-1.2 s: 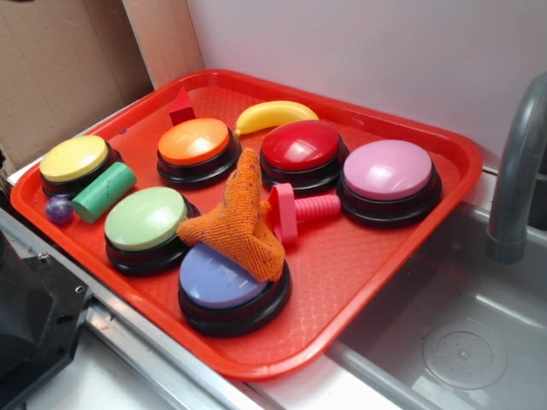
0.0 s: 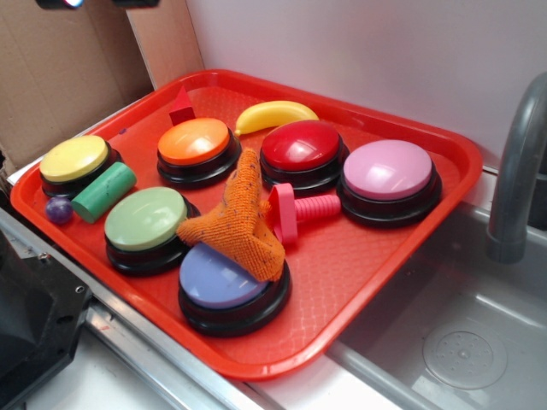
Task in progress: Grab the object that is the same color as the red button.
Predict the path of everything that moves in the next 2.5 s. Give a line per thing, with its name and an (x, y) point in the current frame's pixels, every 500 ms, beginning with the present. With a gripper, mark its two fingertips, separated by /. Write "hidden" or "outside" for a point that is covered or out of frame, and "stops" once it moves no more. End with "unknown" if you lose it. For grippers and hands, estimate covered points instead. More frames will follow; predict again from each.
red triangular block: (180, 109) (180, 109) (180, 109) (179, 109) (166, 97) (154, 85)
robot's right gripper: (81, 15)/(142, 13) (116, 64)/(175, 61) (143, 101)/(198, 97) (154, 120)/(206, 114) (163, 120)/(199, 116) (154, 69)/(188, 69)

